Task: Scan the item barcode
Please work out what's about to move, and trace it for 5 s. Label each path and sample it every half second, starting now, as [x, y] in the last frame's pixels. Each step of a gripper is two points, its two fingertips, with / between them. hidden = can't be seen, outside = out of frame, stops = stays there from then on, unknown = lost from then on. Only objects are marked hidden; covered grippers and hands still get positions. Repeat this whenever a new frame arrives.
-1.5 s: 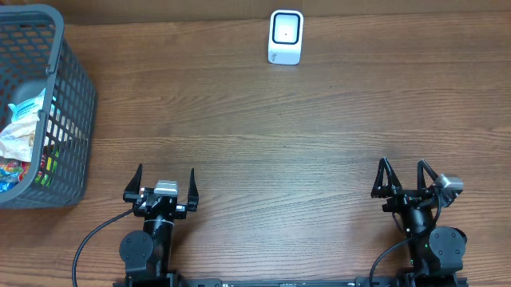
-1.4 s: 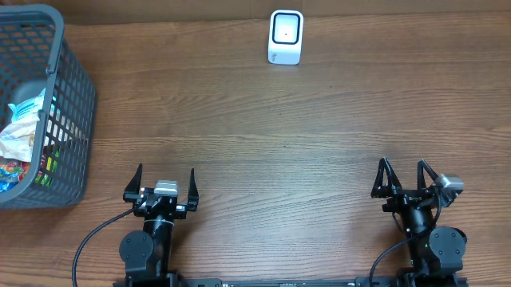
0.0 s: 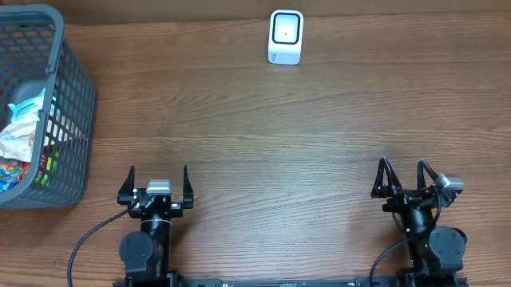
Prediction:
cream plastic pouch: [16, 139] [16, 139] [16, 139] [16, 139] [16, 139] [16, 139] [16, 139] [37, 130] [35, 110] [33, 51] [121, 87]
colorful Haribo bag: [20, 167] [20, 167] [20, 167] [20, 167] [20, 167] [20, 167] [20, 167] [27, 161] [35, 152] stops
robot's left gripper: [135, 168]/[180, 168] [132, 168]/[177, 163] [125, 160]/[172, 156] [135, 111]/[181, 112] [122, 55]/[171, 64] outside/[17, 55] outside/[17, 103] [34, 150]/[55, 129] [30, 128]/[32, 126] outside [184, 105]/[186, 105]
robot's right gripper: [383, 160]/[419, 162] [380, 162]/[418, 162] [387, 161]/[428, 160] [392, 141]/[438, 142] [379, 100]/[424, 104] [374, 107]/[418, 111] [371, 113]/[414, 118] [367, 117]/[409, 123] [367, 116]/[409, 122] stops

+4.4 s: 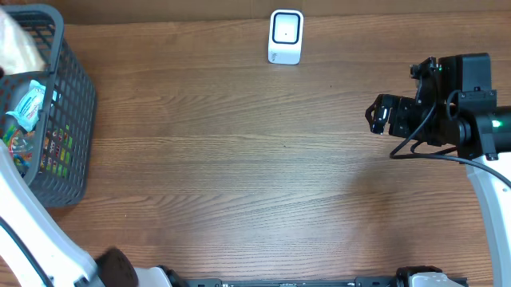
cream plastic pouch: [16, 44] [103, 79] [190, 115] [225, 129] [225, 129] [225, 129] [225, 129] [225, 129] [229, 128] [240, 125] [240, 125]
colorful Haribo bag: [36, 150] [35, 150] [34, 151] [34, 151] [34, 151] [33, 150] [24, 140] [41, 102] [127, 81] [208, 133] [208, 133]
robot's left gripper: outside [164, 92]/[166, 92] [190, 124]/[220, 120] [53, 54]/[97, 35] outside/[11, 116] [31, 174]/[55, 144] [55, 165]/[55, 165] outside [174, 101]/[174, 101] [204, 137]/[225, 137] [44, 66]/[76, 50]
robot's right gripper: [367, 115]/[409, 121] [367, 113]/[409, 119] [367, 113]/[409, 119] [367, 117]/[409, 123] [367, 121]/[409, 127] [366, 123]/[408, 129] stops

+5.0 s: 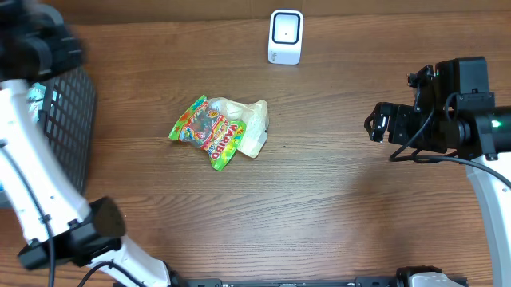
teal wipes packet: [30, 105] [30, 105] [30, 105] hidden [38, 108] [105, 116] [189, 127] [243, 150] [248, 175] stops
robot's left gripper: [44, 66]/[76, 50] outside/[13, 110] [20, 106]/[47, 87] [36, 108]/[58, 96] [50, 114]/[51, 114] outside [202, 105]/[203, 105] [214, 133]/[234, 134] [25, 84]/[57, 69] outside/[21, 135] [9, 170]/[42, 152]

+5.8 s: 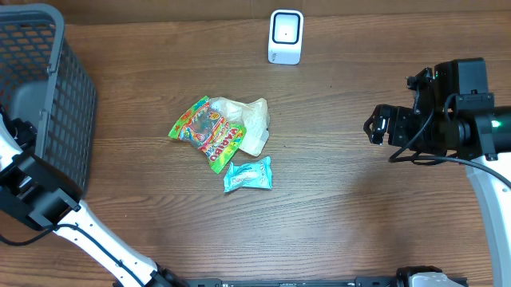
blue Oreo pack: hidden hidden hidden [3, 72] [216, 74] [285, 132] stops
robot's left gripper: outside/[32, 150] [3, 171]/[21, 162] [41, 141]/[41, 141] outside [222, 58]/[222, 58] [268, 122]/[268, 122] [268, 118]/[282, 121] [267, 96]/[281, 100] [234, 56]/[254, 59] [172, 36]/[198, 35] [180, 59]/[200, 57]
robot's right gripper: [365, 128]/[407, 135] [366, 133]/[408, 140] [366, 132]/[407, 139] [366, 130]/[407, 137] [365, 128]/[407, 135] [365, 126]/[407, 133] [365, 125]/[407, 132] [365, 125]/[407, 132] [360, 112]/[400, 118] [309, 90]/[339, 101] [282, 113]/[306, 124]

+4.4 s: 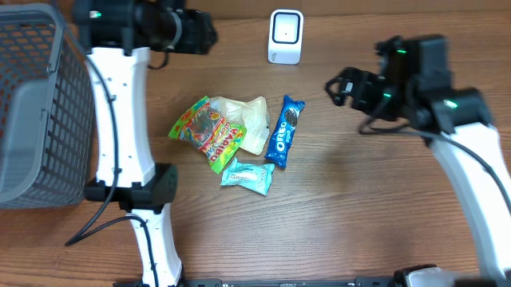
blue Oreo pack: [285, 132] [285, 132] [279, 133] [285, 135] [292, 111] [296, 102] [311, 126] [324, 139] stops
robot's left gripper: [184, 37]/[210, 37] [177, 53]/[201, 52] [180, 60]/[201, 59] [180, 60]/[202, 59] [176, 61]/[206, 59] [175, 61]/[208, 58] [174, 62]/[213, 58] [173, 61]/[213, 56] [173, 57]/[213, 51] stops
robot's right gripper: [322, 88]/[354, 99] [284, 108]/[308, 119] [275, 128]/[290, 133] [287, 135]/[288, 135] [295, 102]/[295, 103] [296, 103]/[296, 103] [309, 132]/[310, 132] [323, 138]/[324, 138] [322, 141]/[333, 139] [303, 139]/[317, 136] [310, 149]/[323, 144]

